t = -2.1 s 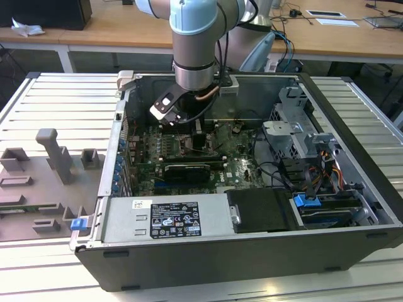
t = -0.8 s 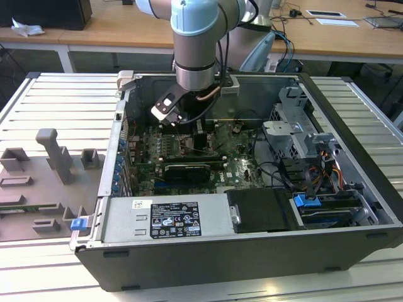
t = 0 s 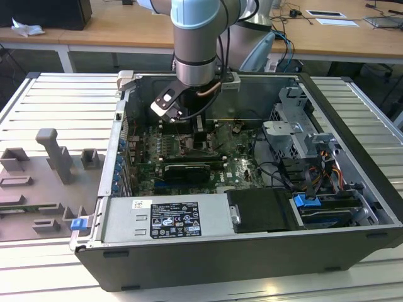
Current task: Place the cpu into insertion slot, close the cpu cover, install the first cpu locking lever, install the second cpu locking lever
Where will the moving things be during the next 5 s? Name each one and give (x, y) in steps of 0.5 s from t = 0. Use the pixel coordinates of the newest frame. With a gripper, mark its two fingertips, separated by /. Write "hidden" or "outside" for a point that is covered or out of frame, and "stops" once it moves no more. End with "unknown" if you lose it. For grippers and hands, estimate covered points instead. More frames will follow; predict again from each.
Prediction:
gripper: (198, 150)/(196, 139) (198, 146)/(197, 142) (197, 144)/(197, 144) (197, 143)/(197, 143) (197, 142)/(197, 142) (198, 140)/(197, 140) stops

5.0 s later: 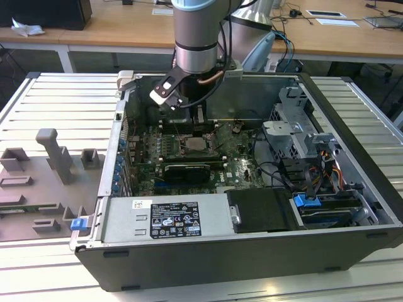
gripper: (198, 137)/(198, 137) (198, 137)/(198, 137) (198, 137)/(198, 136) (198, 136)/(198, 136) (198, 136)/(198, 136) (198, 136)/(198, 136) (198, 135)/(198, 135) (198, 134)/(198, 134) (199, 133)/(199, 133) (199, 130)/(199, 129) (200, 128)/(200, 128)

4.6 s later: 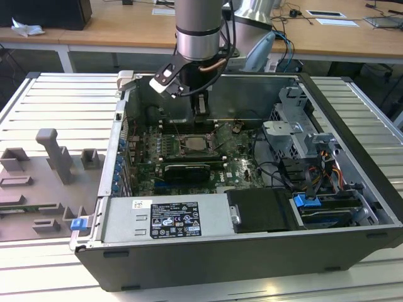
gripper: (199, 129)/(199, 129) (200, 128)/(200, 127) (201, 125)/(201, 125) (203, 124)/(203, 123) (210, 123)/(210, 123) (219, 123)/(219, 123) (223, 123)/(223, 123) (227, 123)/(227, 123) (234, 123)/(234, 123) (239, 123)/(239, 123) (239, 126)/(239, 126)

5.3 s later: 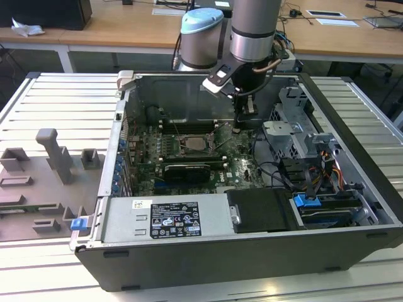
metal CPU socket cover: (221, 136) (221, 136) (220, 135) (218, 134) (216, 134) (214, 133) (213, 133) (212, 133) (212, 133) stops
gripper: (239, 129)/(239, 128) (238, 132)/(238, 132) (234, 133)/(234, 133) (232, 133)/(232, 133) (229, 133)/(229, 133) (228, 133)/(228, 133) (227, 133)/(227, 133) (225, 133)/(225, 133) (224, 133)/(224, 133) stops

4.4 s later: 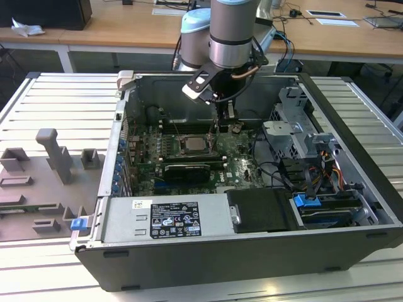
metal CPU socket cover: (211, 133) (209, 133) (208, 133) (206, 133) (205, 133) (202, 137) (200, 140) (197, 143) stops
gripper: (223, 133)/(223, 133) (222, 133)/(222, 133) (221, 133)/(221, 133) (220, 133)/(220, 133) (218, 133)/(217, 133) (217, 133)/(217, 133) (215, 134)/(215, 133) (210, 134)/(210, 134) (206, 134)/(206, 134) (204, 135)/(204, 134) (201, 135)/(201, 134)

